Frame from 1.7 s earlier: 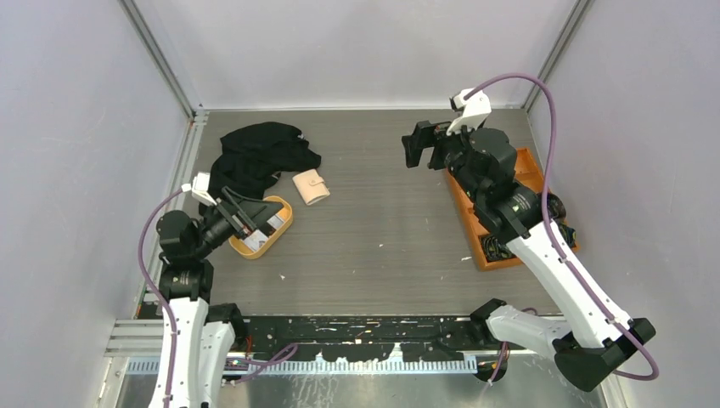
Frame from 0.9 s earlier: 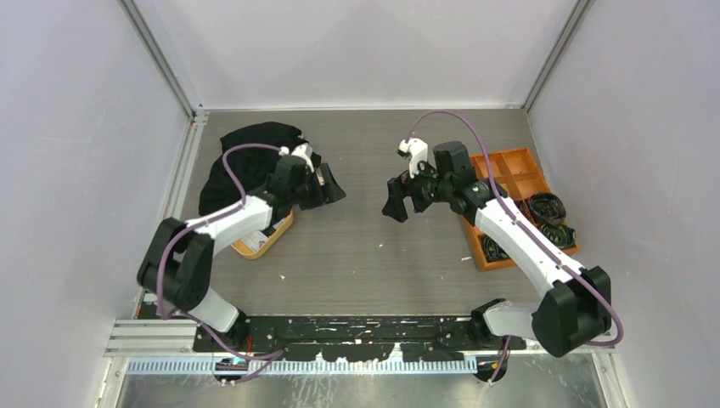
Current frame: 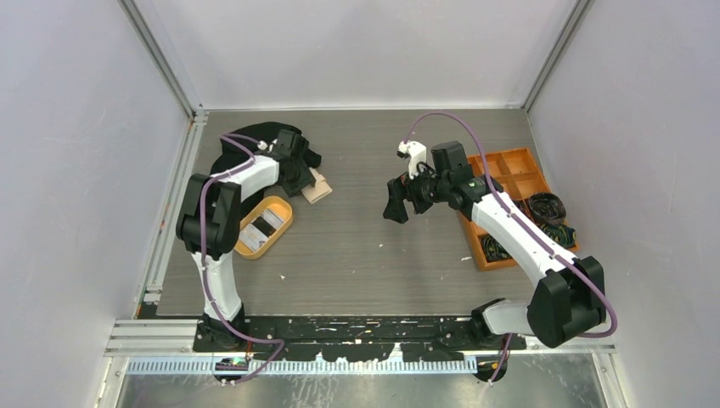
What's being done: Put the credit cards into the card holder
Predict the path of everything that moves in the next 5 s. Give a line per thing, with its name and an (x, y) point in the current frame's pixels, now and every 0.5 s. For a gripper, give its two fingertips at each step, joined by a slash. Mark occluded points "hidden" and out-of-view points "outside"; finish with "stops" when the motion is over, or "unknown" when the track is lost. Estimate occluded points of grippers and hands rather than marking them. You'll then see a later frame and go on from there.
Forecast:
beige card holder: (315, 187) (338, 192) (366, 231) (386, 256) (391, 257) (391, 257) (389, 252) (383, 247) stops
robot's left gripper: (302, 193)/(313, 186) (329, 198)/(331, 196) (376, 245)/(378, 244) (375, 250)/(378, 250) (377, 250)/(380, 250) (377, 250)/(379, 250) (375, 248)/(380, 247) (360, 238)/(379, 237) (360, 242)/(380, 243) (364, 243)/(367, 244) (368, 240)/(369, 240)
robot's right gripper: (385, 214)/(406, 199) (385, 217)/(405, 200) (399, 249)/(404, 223) (391, 264)/(393, 247) (391, 257)/(394, 242) (392, 249)/(392, 248) (398, 238)/(398, 238) (389, 233)/(390, 233) (390, 232)/(390, 231) (403, 249)/(404, 242) (416, 280)/(409, 258)

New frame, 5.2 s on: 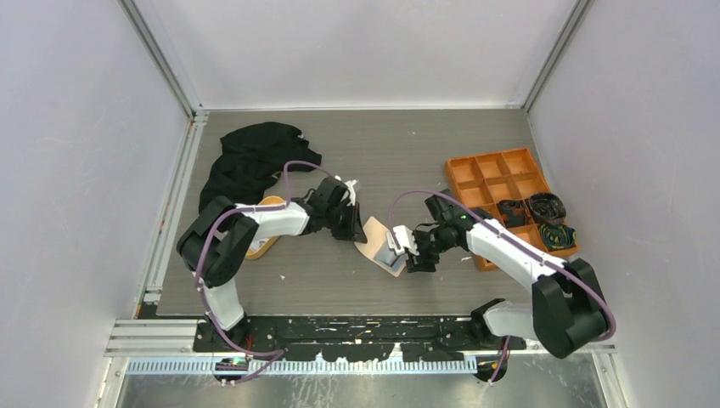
robot's left gripper: (365, 241)/(366, 241) (368, 238)/(369, 238) (368, 236)/(369, 236) (371, 241)/(372, 241) (356, 239)/(365, 239) (370, 238)/(378, 237) (379, 253)/(386, 253) (373, 256)/(382, 257) (363, 255)/(373, 258) (343, 240)/(362, 248) (341, 256)/(358, 256)
robot's right gripper: (408, 270)/(404, 253) (394, 266)/(389, 248) (389, 253)/(389, 240) (377, 239)/(378, 221) (377, 234)/(380, 216) (408, 257)/(406, 244) (412, 251)/(412, 238) (412, 256)/(411, 242) (411, 261)/(407, 248) (407, 271)/(402, 257) (406, 266)/(402, 251)

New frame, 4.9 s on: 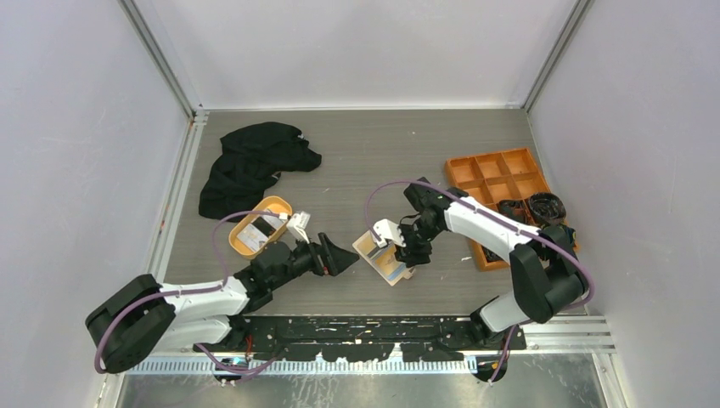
robot's left gripper: (340, 252)/(358, 255) (341, 262)/(358, 259) (346, 257)/(357, 252) (372, 273)/(376, 272) (379, 271)/(384, 269) (379, 271)/(387, 268) (367, 270)/(386, 271) (366, 271)/(378, 274) (398, 263)/(401, 265) (370, 249)/(377, 251) (354, 253)/(362, 255)
robot's right gripper: (406, 266)/(402, 251) (404, 250)/(405, 235) (408, 228)/(410, 227) (413, 240)/(414, 240) (408, 248)/(409, 247) (400, 248)/(402, 247) (400, 250)/(402, 250) (399, 249)/(401, 249) (399, 248)/(401, 248) (400, 247)/(402, 247) (407, 237)/(414, 224)

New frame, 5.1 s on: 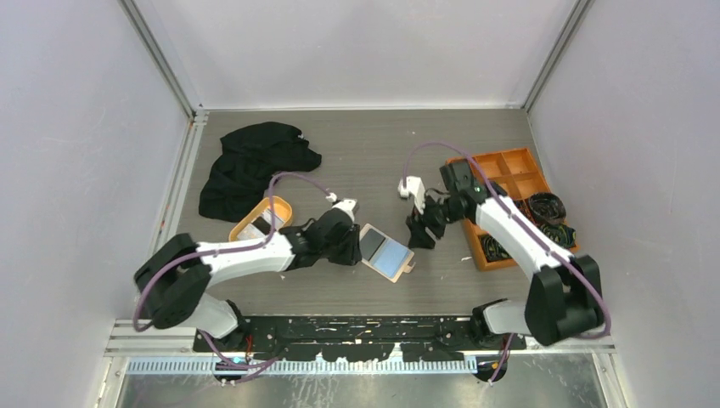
robot's left gripper: (352, 255)/(360, 257) (347, 265)/(351, 266) (353, 258)/(358, 258) (340, 239)/(347, 240) (332, 238)/(341, 239) (328, 254)/(337, 254) (350, 259)/(357, 258) (363, 248)/(372, 246) (354, 246)/(362, 245) (341, 259)/(346, 258) (345, 248)/(350, 246)
robot's right gripper: (408, 246)/(413, 229) (415, 260)/(414, 250) (416, 268)/(414, 260) (414, 282)/(404, 262) (415, 273)/(408, 261) (414, 270)/(413, 270) (407, 272)/(406, 271) (405, 257)/(405, 238) (415, 250)/(417, 248) (408, 255)/(409, 253) (381, 259)/(383, 257)

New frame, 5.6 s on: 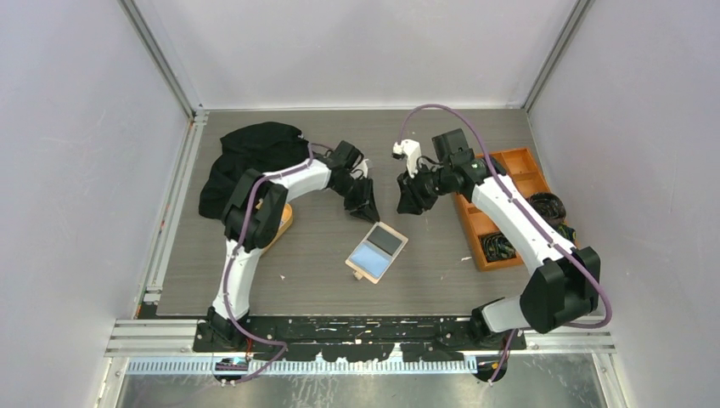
yellow oval tray: (261, 227) (261, 227) (261, 227) (282, 224) (308, 220) (331, 218) (331, 218) (331, 219) (332, 221) stops
white credit card: hidden (271, 220) (271, 220) (292, 218) (318, 217) (340, 215) (340, 217) (341, 218) (342, 220) stops
robot's left gripper: (375, 221)/(379, 220) (291, 199)/(317, 198) (281, 214)/(301, 206) (340, 219)/(357, 213) (348, 201)/(366, 198) (277, 222)/(307, 218) (279, 229)/(300, 218) (292, 230)/(303, 223) (302, 232)/(305, 230) stops
robot's right gripper: (398, 210)/(402, 204) (373, 206)/(383, 192) (370, 216)/(380, 204) (371, 212)/(383, 201) (383, 196)/(398, 190) (345, 221)/(356, 205) (335, 220)/(352, 210) (330, 213)/(351, 211) (325, 217)/(345, 217) (318, 219)/(334, 221) (316, 219)/(332, 223)

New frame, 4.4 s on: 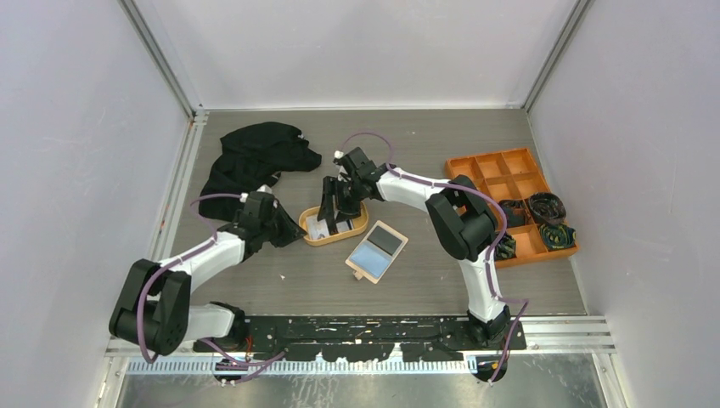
white credit card: (342, 223) (343, 223) (342, 223) (340, 221) (340, 221) (341, 221) (342, 220) (342, 219) (341, 218) (342, 214) (347, 206)
robot's left gripper: (303, 235)/(305, 233) (306, 233)/(306, 233) (306, 234)/(307, 233) (306, 234)/(306, 233) (306, 234)/(307, 233) (307, 233)/(307, 232) (306, 233)/(307, 232) (300, 234)/(303, 232) (298, 234)/(301, 232) (303, 238)/(313, 231) (325, 225)/(332, 221)
robot's right gripper: (319, 219)/(335, 221) (316, 219)/(332, 223) (318, 219)/(329, 223) (317, 214)/(324, 218) (315, 218)/(321, 222) (312, 233)/(322, 235) (316, 228)/(324, 230) (322, 222)/(328, 224) (330, 220)/(332, 220) (344, 210)/(344, 210) (356, 201)/(356, 201)

